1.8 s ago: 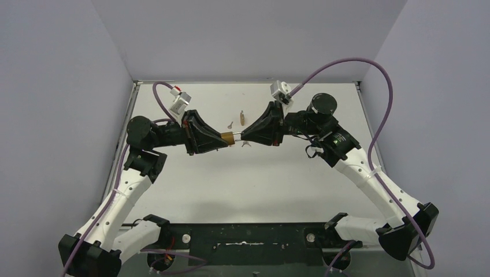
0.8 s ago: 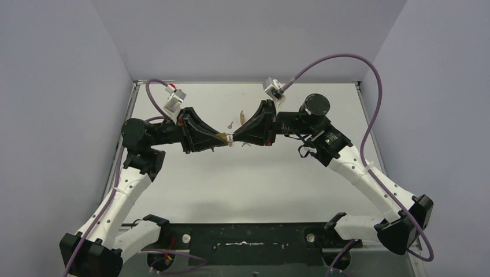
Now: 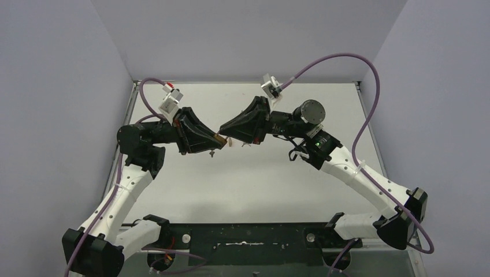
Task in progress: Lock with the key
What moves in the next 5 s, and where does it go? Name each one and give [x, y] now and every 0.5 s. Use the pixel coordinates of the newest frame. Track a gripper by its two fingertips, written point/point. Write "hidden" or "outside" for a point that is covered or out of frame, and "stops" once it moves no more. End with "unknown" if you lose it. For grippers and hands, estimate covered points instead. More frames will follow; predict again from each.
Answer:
brass padlock: [220, 138] [218, 138] [216, 139] [212, 143] [217, 147] [227, 152] [239, 149] [242, 136] [243, 133] [251, 125] [256, 136]
silver keys on ring: [212, 152] [211, 153] [208, 153] [207, 155] [212, 158] [224, 163] [239, 161] [239, 146] hidden [243, 147] [230, 151]
robot's left gripper: [224, 142]/[224, 143] [221, 141]/[221, 142] [218, 141]/[218, 142] [215, 145]/[215, 146] [215, 145]/[214, 145] [215, 119]/[213, 131] [231, 135]/[230, 146] [240, 139]/[239, 150] [247, 145]/[247, 145] [248, 157]/[248, 157] [232, 150]/[232, 150]
robot's right gripper: [218, 132]/[218, 132] [216, 131]/[216, 131] [215, 134]/[215, 133] [205, 140]/[205, 139] [201, 138]/[201, 137] [225, 152]/[225, 152] [239, 136]/[239, 136] [238, 126]/[238, 125] [238, 124]/[238, 124] [254, 105]/[254, 105] [256, 128]/[257, 128]

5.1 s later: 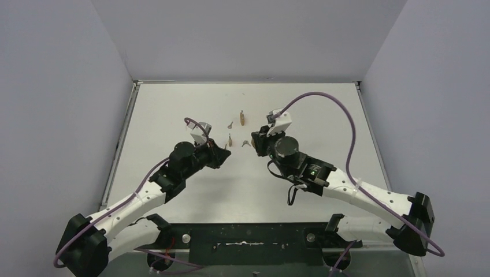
brass padlock: [254, 142] hidden hidden hidden hidden hidden hidden hidden hidden [245, 163] [245, 163]
silver keys on ring: [227, 150] hidden hidden hidden hidden hidden [231, 168] stops
robot's left gripper: [229, 151]/[229, 151] [227, 164]/[227, 164] [231, 163]/[231, 163] [231, 164]/[231, 164] [230, 163]/[231, 163] [220, 161]/[236, 159] [204, 151]/[223, 148] [190, 150]/[209, 146] [189, 152]/[207, 148] [187, 149]/[206, 146] [166, 135]/[185, 131]
robot's right gripper: [254, 133]/[255, 133] [251, 148]/[252, 148] [247, 150]/[248, 150] [243, 152]/[244, 152] [245, 152]/[245, 152] [245, 151]/[246, 151] [245, 152]/[245, 152] [245, 155]/[245, 155] [242, 160]/[252, 158] [237, 144]/[253, 140] [294, 105]/[320, 109]

